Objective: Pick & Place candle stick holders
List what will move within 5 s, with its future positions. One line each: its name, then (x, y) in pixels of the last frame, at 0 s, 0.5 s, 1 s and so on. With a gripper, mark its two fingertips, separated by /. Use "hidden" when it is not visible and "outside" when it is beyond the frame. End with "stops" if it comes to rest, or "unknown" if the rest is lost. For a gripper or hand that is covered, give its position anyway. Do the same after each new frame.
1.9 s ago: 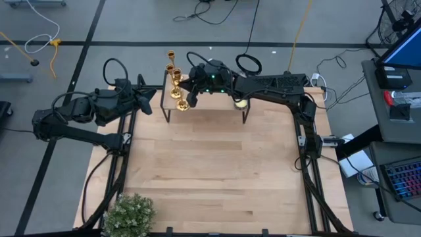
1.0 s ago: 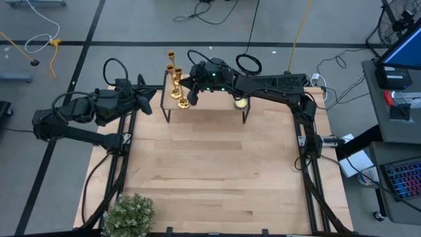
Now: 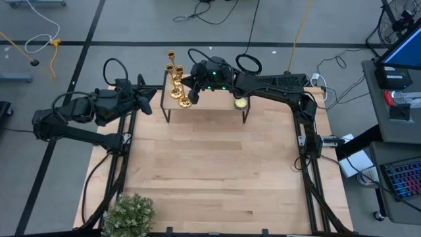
robot's left gripper: (156, 89)/(157, 89) (157, 89)/(157, 89) (158, 91)/(158, 91) (166, 141)/(166, 141) (202, 193)/(202, 193) (233, 146)/(234, 147) (202, 125)/(202, 125) (197, 123)/(198, 123) (188, 102)/(188, 102) (183, 105)/(187, 106) (182, 100)/(189, 101)
robot's right gripper: (181, 81)/(181, 81) (181, 83)/(182, 81) (185, 83)/(186, 81) (198, 78)/(199, 76) (229, 85)/(230, 83) (257, 82)/(258, 79) (265, 92)/(265, 89) (261, 94)/(261, 91) (257, 90)/(257, 88) (252, 91)/(253, 89) (252, 94)/(253, 91)

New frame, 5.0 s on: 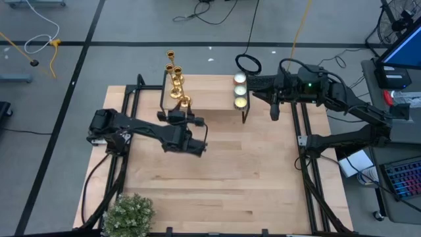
gold candlestick holder: (182, 88) (182, 88) (182, 88) (182, 87) (182, 87) (183, 87) (181, 89) (178, 91) (174, 91) (170, 92) (170, 92)
robot's left gripper: (182, 100)/(189, 101) (176, 93)/(184, 93) (179, 93)/(187, 93) (181, 88)/(189, 88) (182, 87)/(187, 87) (184, 87)/(185, 87) (185, 91)/(185, 91) (182, 93)/(182, 93) (174, 92)/(174, 92) (171, 92)/(171, 92) (170, 92)/(170, 92)

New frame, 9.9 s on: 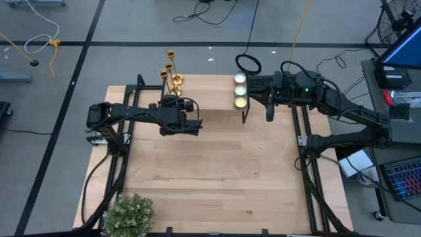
robot's left gripper: (167, 94)/(176, 94) (163, 97)/(173, 96) (169, 113)/(178, 113) (178, 141)/(187, 144) (185, 143)/(188, 152) (163, 117)/(164, 126) (163, 114)/(165, 123) stops
robot's right gripper: (248, 94)/(249, 92) (248, 94)/(249, 92) (248, 94)/(249, 92) (248, 97)/(249, 95) (248, 108)/(248, 106) (257, 107)/(256, 105) (271, 123)/(270, 122) (265, 139)/(265, 138) (271, 137)/(271, 137) (271, 141)/(271, 141) (268, 145)/(268, 145)

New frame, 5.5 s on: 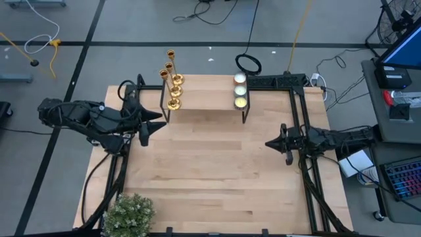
robot's left gripper: (164, 115)/(168, 123) (163, 114)/(167, 121) (162, 112)/(166, 120) (149, 106)/(152, 112) (157, 116)/(160, 120) (159, 121)/(161, 124) (159, 121)/(161, 125) (160, 125)/(162, 128) (161, 129)/(162, 129) (156, 117)/(156, 118) (159, 140)/(159, 141)

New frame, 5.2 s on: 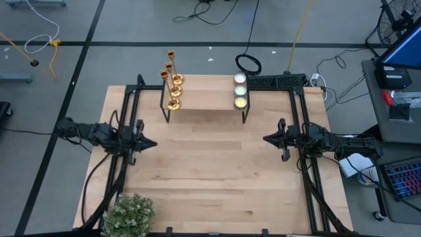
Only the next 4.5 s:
robot's left gripper: (157, 145)/(157, 145) (161, 143)/(161, 144) (164, 142)/(164, 143) (165, 141)/(165, 142) stops
robot's right gripper: (262, 141)/(262, 140) (262, 140)/(262, 140) (263, 129)/(264, 128) (262, 135)/(262, 134) stops

